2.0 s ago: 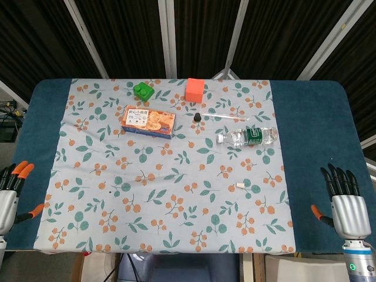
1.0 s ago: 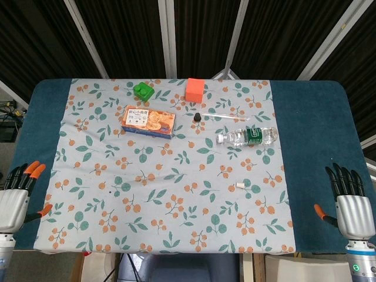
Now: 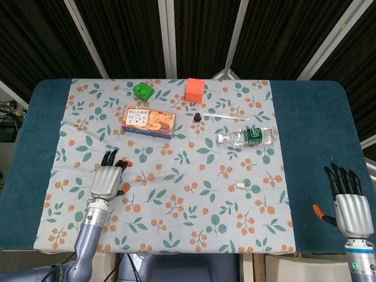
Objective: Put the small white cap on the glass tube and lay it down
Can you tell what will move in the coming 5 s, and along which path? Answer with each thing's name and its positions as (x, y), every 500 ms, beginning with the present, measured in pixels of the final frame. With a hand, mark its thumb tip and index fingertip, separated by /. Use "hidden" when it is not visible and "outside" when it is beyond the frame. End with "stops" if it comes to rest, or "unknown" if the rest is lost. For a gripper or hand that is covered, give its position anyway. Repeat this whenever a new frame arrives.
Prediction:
clear glass test tube: (156, 180) (156, 180) (156, 180) (156, 181) (156, 182) (156, 179) (156, 176) (154, 172) (153, 164) (156, 157) (157, 156)
left robot hand: (129, 185)/(132, 164) (141, 186)/(142, 171) (145, 182)/(145, 175) (145, 183)/(146, 178) (147, 184)/(147, 179) (149, 182)/(150, 176) (150, 179)/(151, 172) (145, 175)/(146, 168) (143, 168)/(145, 161) (146, 160)/(148, 153) (147, 159)/(149, 152)
right robot hand: (314, 206)/(325, 167) (316, 207)/(327, 169) (316, 207)/(327, 169) (315, 207)/(327, 169) (315, 206)/(327, 169) (315, 206)/(326, 168) (314, 206)/(325, 168) (311, 205)/(321, 167) (297, 197)/(303, 162) (273, 192)/(271, 167) (256, 197)/(255, 179)

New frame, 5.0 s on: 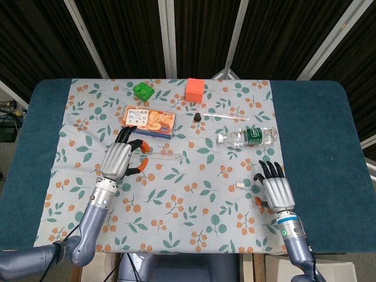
clear glass test tube: (157, 156) (156, 155) (153, 152) (151, 151) (150, 151) (151, 152) (157, 154) (172, 151) (182, 152) (187, 153) (189, 155)
small white cap: (240, 186) (240, 186) (240, 186) (240, 185) (240, 185) (239, 184) (240, 169) (244, 148) (238, 147) (225, 149) (221, 149)
left robot hand: (147, 159)/(149, 152) (145, 159)/(147, 151) (142, 156)/(145, 149) (140, 154)/(143, 147) (140, 154)/(142, 147) (140, 155)/(143, 148) (148, 157)/(150, 150) (164, 155)/(166, 148) (174, 158)/(175, 151) (179, 159)/(180, 153) (181, 161)/(182, 154)
right robot hand: (256, 197)/(255, 179) (246, 196)/(245, 179) (242, 192)/(243, 179) (241, 188)/(242, 181) (241, 188)/(242, 181) (241, 187)/(242, 180) (241, 173)/(242, 166) (246, 152)/(247, 144) (241, 150)/(241, 143) (229, 153)/(227, 145) (225, 152)/(224, 145)

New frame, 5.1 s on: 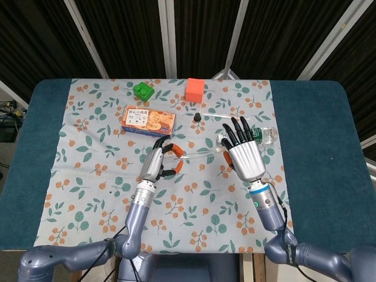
clear glass test tube: (190, 156) (191, 156) (190, 157) (191, 158) (193, 159) (194, 160) (196, 160) (195, 161) (188, 165) (178, 169) (172, 173)
small white cap: (221, 149) (222, 149) (221, 151) (221, 151) (220, 152) (219, 153) (220, 153) (220, 156) (213, 161) (202, 167) (196, 170)
left robot hand: (182, 161)/(182, 155) (183, 162)/(185, 155) (182, 162)/(183, 155) (184, 163)/(184, 156) (186, 164)/(187, 157) (188, 164)/(189, 158) (190, 164)/(191, 158) (189, 166)/(190, 159) (181, 169)/(182, 162) (171, 173)/(172, 166) (164, 176)/(165, 166)
right robot hand: (225, 152)/(223, 145) (226, 152)/(224, 145) (225, 153)/(224, 146) (225, 154)/(224, 147) (225, 155)/(223, 148) (223, 155)/(221, 148) (224, 155)/(222, 148) (229, 159)/(223, 145) (236, 161)/(229, 142) (242, 162)/(237, 141) (243, 162)/(238, 141)

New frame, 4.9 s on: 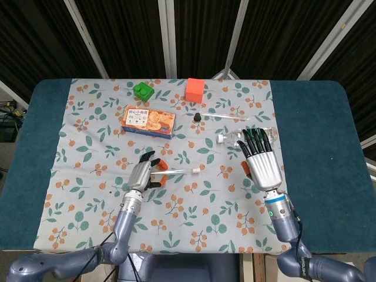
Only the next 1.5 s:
left robot hand: (166, 175)/(167, 169) (160, 178)/(159, 160) (129, 174)/(129, 141) (76, 191)/(69, 152)
right robot hand: (243, 162)/(238, 141) (243, 163)/(238, 143) (260, 174)/(262, 141) (293, 195)/(300, 158)

